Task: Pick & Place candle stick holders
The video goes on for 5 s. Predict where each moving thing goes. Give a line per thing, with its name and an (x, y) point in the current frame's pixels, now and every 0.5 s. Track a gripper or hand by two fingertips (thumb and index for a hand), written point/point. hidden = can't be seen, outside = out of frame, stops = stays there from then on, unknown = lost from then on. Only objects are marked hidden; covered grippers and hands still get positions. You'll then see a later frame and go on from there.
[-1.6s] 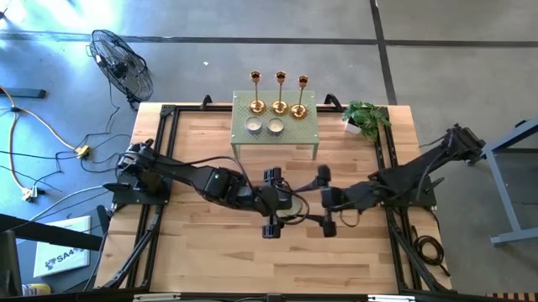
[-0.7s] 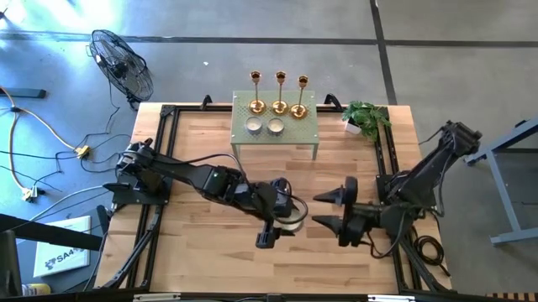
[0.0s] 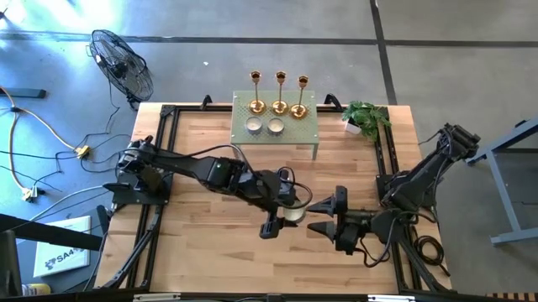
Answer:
white candle in glass holder: (294, 212) (293, 209) (293, 206) (293, 206) (293, 202) (294, 200) (300, 191) (306, 183) (305, 152) (303, 134) (301, 130)
robot's left gripper: (300, 204)/(298, 225) (301, 202)/(298, 223) (300, 198)/(298, 218) (298, 199)/(296, 219) (298, 196)/(297, 216) (299, 196)/(298, 215) (299, 194)/(298, 214) (277, 192)/(278, 211) (261, 214)/(260, 236) (256, 224)/(254, 248) (254, 228)/(252, 252)
robot's right gripper: (308, 226)/(307, 210) (299, 220)/(298, 206) (297, 217)/(297, 207) (297, 214)/(298, 204) (293, 210)/(293, 204) (292, 201)/(293, 194) (297, 196)/(298, 191) (303, 184)/(305, 179) (311, 136)/(314, 130) (302, 139)/(303, 133) (302, 136)/(302, 129)

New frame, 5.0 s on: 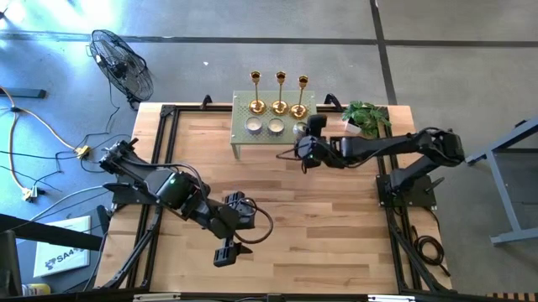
robot's right gripper: (302, 136)/(302, 129) (304, 135)/(304, 128) (299, 138)/(300, 131) (301, 136)/(302, 129) (300, 138)/(301, 130) (299, 139)/(300, 130) (296, 144)/(297, 131) (298, 145)/(299, 131) (298, 144)/(299, 130) (299, 140)/(301, 126) (310, 190)/(304, 174)

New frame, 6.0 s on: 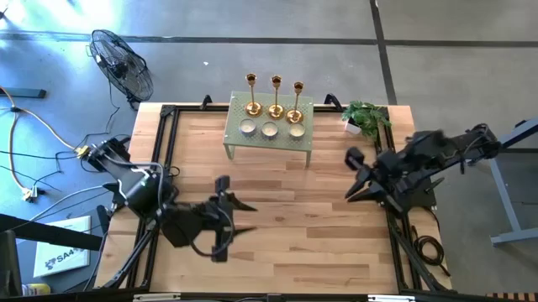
robot's left gripper: (260, 211)/(260, 229) (216, 176)/(216, 178) (185, 150)/(185, 150) (191, 163)/(191, 163) (198, 175)/(198, 175) (203, 188)/(203, 188) (206, 200)/(206, 200) stops
robot's right gripper: (347, 203)/(344, 199) (378, 167)/(378, 167) (394, 155)/(393, 155) (371, 172)/(371, 172) (357, 178)/(357, 178) (352, 177)/(352, 177) (345, 174)/(345, 174) (340, 173)/(340, 173) stops

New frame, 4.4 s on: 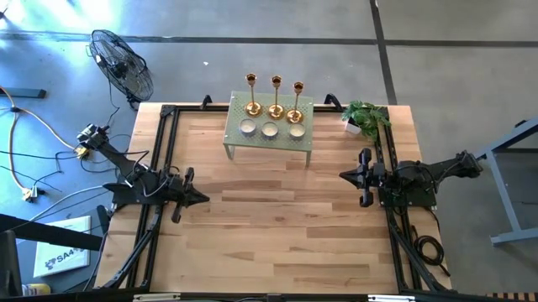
human hand: outside outside outside outside outside outside (3, 273)/(17, 282) (2, 282)/(16, 283) (2, 286)/(16, 284) (3, 283)/(18, 285) (5, 280)/(20, 286)
robot's left gripper: (210, 201)/(210, 201) (210, 201)/(210, 201) (210, 201)/(210, 201) (210, 200)/(210, 201) (214, 177)/(214, 177) (213, 169)/(213, 169) stops

